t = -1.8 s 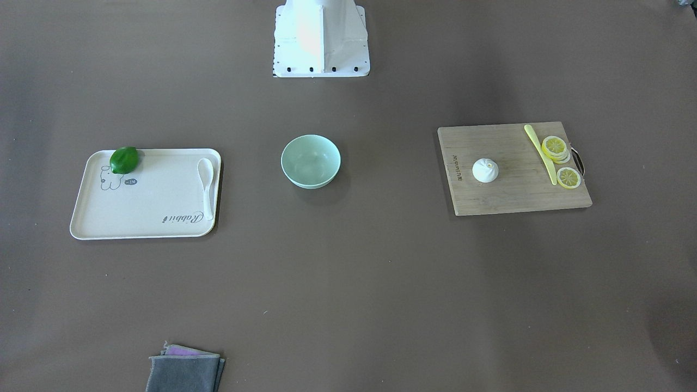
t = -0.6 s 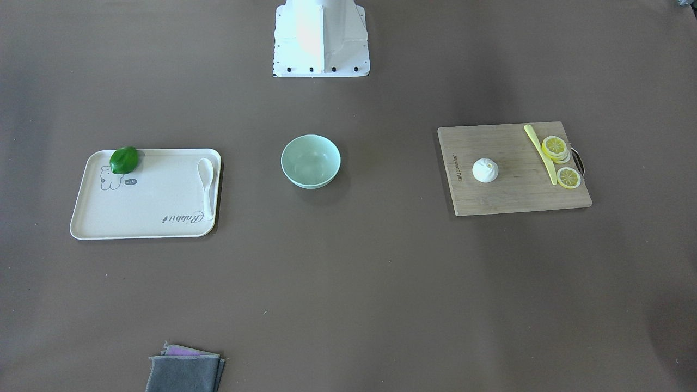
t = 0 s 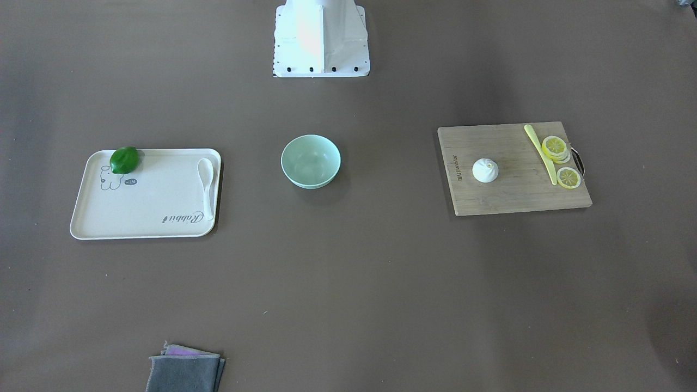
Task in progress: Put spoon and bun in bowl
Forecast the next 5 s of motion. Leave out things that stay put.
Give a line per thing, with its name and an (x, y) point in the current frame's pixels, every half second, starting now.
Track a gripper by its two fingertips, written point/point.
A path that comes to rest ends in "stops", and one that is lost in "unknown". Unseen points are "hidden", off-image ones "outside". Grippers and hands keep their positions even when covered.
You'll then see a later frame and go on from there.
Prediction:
robot's left gripper: outside outside outside outside outside outside outside outside/(673, 169) (682, 194)/(633, 179) (635, 196)/(591, 178) (597, 191)/(556, 174)
robot's right gripper: outside outside outside outside outside outside outside (9, 175)/outside (115, 177)/(69, 195) (181, 173)/(140, 187) (199, 182)/(161, 193)

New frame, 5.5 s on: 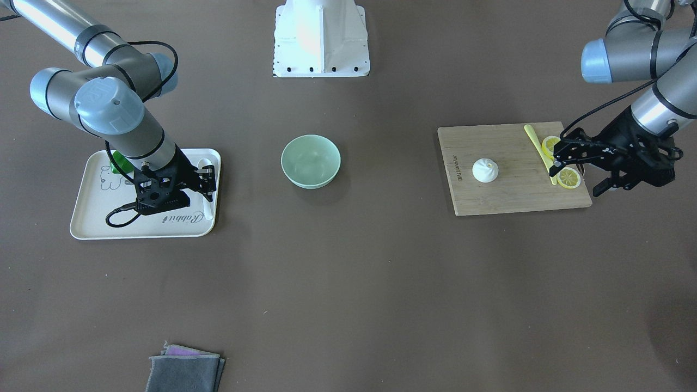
white spoon: (206, 187) (206, 187) (206, 187) (206, 187) (206, 187) (209, 183) (212, 179) (217, 174) (237, 174) (258, 173) (275, 172)
robot's left gripper: (593, 193)/(553, 175) (592, 194)/(551, 175) (592, 193)/(551, 174) (592, 193)/(551, 173) (592, 192)/(551, 172) (591, 192)/(550, 172) (579, 191)/(539, 171) (533, 181)/(496, 160) (518, 181)/(483, 163) (508, 176)/(475, 158) (502, 177)/(472, 160)
robot's right gripper: (208, 201)/(187, 205) (213, 199)/(192, 202) (215, 195)/(196, 199) (212, 197)/(197, 199) (209, 198)/(201, 199) (212, 194)/(205, 195) (210, 188)/(203, 189) (223, 184)/(216, 184) (243, 180)/(236, 180) (263, 182)/(256, 183) (276, 184)/(269, 184)

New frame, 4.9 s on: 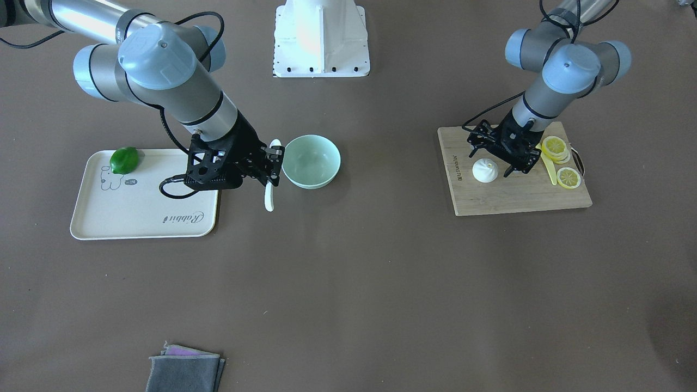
white spoon: (272, 173) (280, 171) (289, 170) (299, 172) (310, 174) stops
white bun: (486, 170) (485, 169) (477, 169) (456, 168) (434, 167) (382, 159) (342, 160) (310, 163) (307, 161) (303, 159) (300, 160)
robot's left gripper: (504, 175)/(472, 157) (498, 177)/(475, 164) (490, 170)/(481, 165) (455, 168)/(446, 162) (436, 165)/(430, 162) (390, 157)/(383, 153) (331, 159)/(325, 156) (314, 163)/(307, 160) (323, 161)/(292, 146) (340, 162)/(303, 144) (451, 184)/(409, 166)
robot's right gripper: (274, 184)/(267, 185) (281, 182)/(274, 182) (294, 179)/(287, 180) (316, 180)/(309, 181) (315, 176)/(308, 177) (314, 165)/(276, 167) (249, 184)/(206, 187) (210, 195)/(167, 199) (161, 201)/(117, 207) (107, 209)/(60, 216) outside

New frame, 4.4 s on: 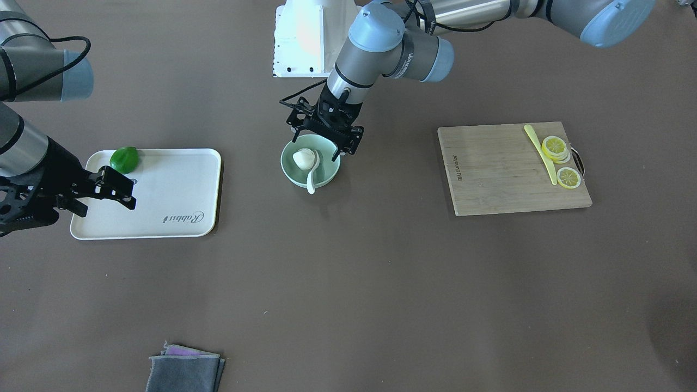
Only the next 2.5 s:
robot's left gripper: (335, 161)/(299, 143) (432, 180)/(391, 163) (572, 196)/(525, 183) (683, 199)/(632, 192) outside outside
robot's right gripper: (115, 207)/(69, 214) (8, 214)/outside outside outside outside outside

